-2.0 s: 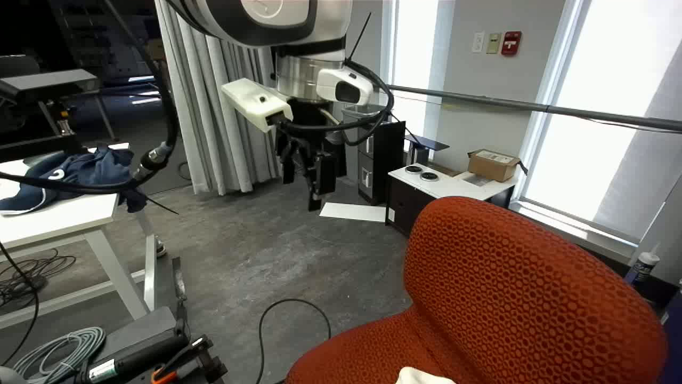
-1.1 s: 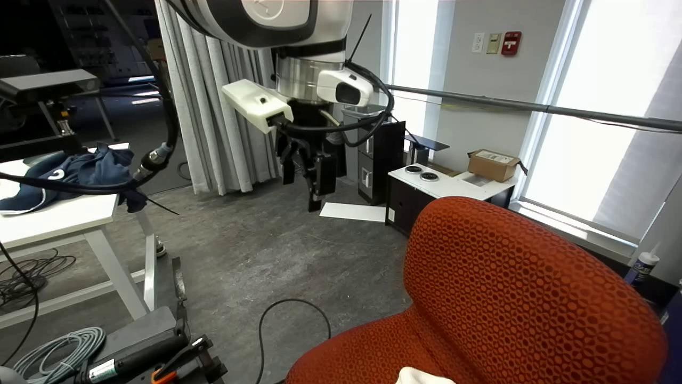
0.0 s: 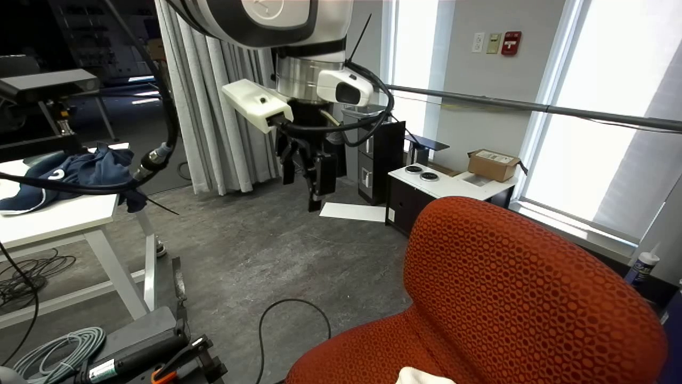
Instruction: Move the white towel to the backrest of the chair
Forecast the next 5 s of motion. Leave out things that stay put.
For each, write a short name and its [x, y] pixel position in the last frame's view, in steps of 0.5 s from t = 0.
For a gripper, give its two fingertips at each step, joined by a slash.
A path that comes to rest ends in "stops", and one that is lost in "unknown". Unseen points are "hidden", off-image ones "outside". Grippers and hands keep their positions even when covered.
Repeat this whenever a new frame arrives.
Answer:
gripper: [315, 210]/[290, 185] [315, 210]/[290, 185] [315, 210]/[290, 185] [315, 210]/[290, 186] [316, 222]/[292, 197] [330, 266]/[308, 239] [346, 328]/[327, 297] [364, 368]/[347, 333] [370, 367]/[353, 332] [368, 379]/[351, 344] outside/[356, 380]

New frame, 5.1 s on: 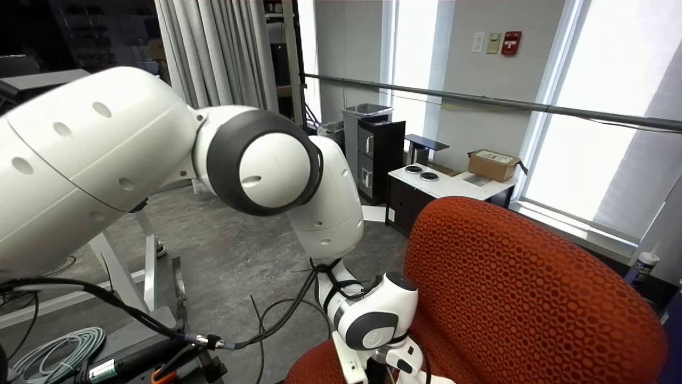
white towel: [424, 379] [424, 379] [424, 379] [424, 379] [424, 379] hidden hidden [429, 377] [438, 363] [442, 331] [445, 309]
gripper: outside outside outside outside outside/[419, 382] outside outside [425, 379]/[425, 379] [436, 334]/[436, 334] [443, 283]/[443, 283] [452, 241]/[452, 241]

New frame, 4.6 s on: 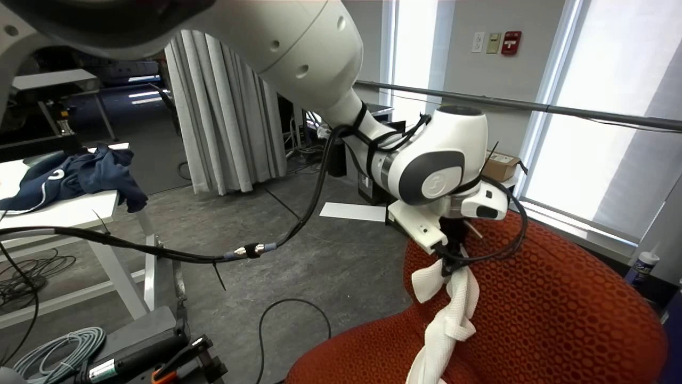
white towel: [442, 324] [445, 305] [454, 292] [458, 290] [459, 290] [459, 290] [459, 290] [465, 278] [471, 266] stops
gripper: [445, 273]/[445, 273] [454, 234]/[454, 234] [470, 211]/[470, 211] [478, 206]/[478, 206] [479, 206]/[479, 206] [479, 207]/[479, 207] [480, 206]/[480, 206] [482, 202]/[482, 202] [511, 164]/[511, 164] [536, 160]/[536, 160] [534, 185]/[534, 185]

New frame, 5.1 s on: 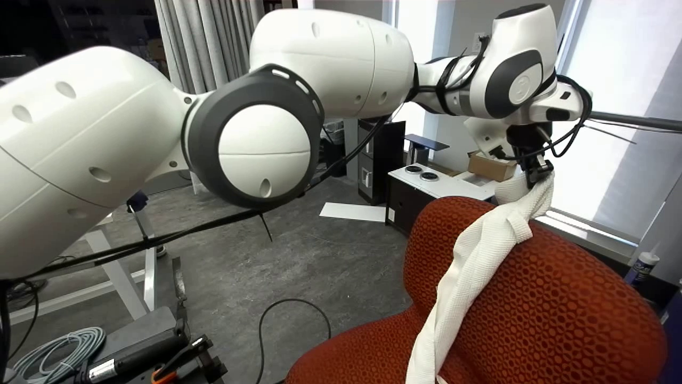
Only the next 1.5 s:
gripper: [534, 186]/[534, 186] [535, 184]/[535, 184] [537, 190]/[531, 182] [542, 193]/[524, 172]

